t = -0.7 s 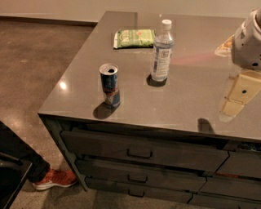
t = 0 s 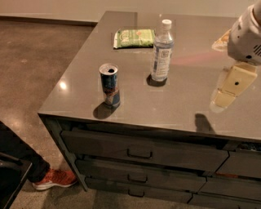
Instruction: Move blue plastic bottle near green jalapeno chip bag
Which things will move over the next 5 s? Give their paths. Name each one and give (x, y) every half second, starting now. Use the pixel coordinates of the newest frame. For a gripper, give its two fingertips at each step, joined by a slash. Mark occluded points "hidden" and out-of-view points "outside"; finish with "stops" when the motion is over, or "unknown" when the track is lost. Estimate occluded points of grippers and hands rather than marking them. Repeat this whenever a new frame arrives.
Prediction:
clear plastic bottle with blue label: (163, 52) (163, 52) (163, 52) (163, 52) (163, 52) (163, 52) (163, 52) (163, 52) (163, 52) (160, 53) (155, 53)
robot gripper with tan fingers: (215, 110)/(213, 47) (200, 94)/(212, 40) (190, 83)/(214, 36) (183, 75)/(216, 33) (180, 71)/(217, 31) (172, 68)/(209, 30) (163, 63)/(200, 28) (154, 59)/(190, 26) (145, 54)/(180, 24) (138, 50)/(165, 25) (142, 46)/(151, 33)

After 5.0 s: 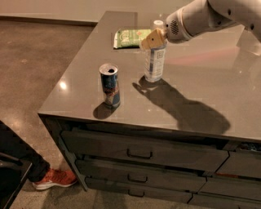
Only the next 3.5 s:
clear plastic bottle with blue label: (155, 53) (154, 46) (152, 36) (150, 29) (148, 27) (146, 29) (144, 31) (142, 31)
robot gripper with tan fingers: (142, 46)/(151, 33) (143, 38)/(151, 26) (142, 27)/(149, 17) (140, 21)/(147, 11) (138, 20)/(145, 10) (137, 21)/(144, 11) (133, 22)/(144, 10) (129, 23)/(144, 8)

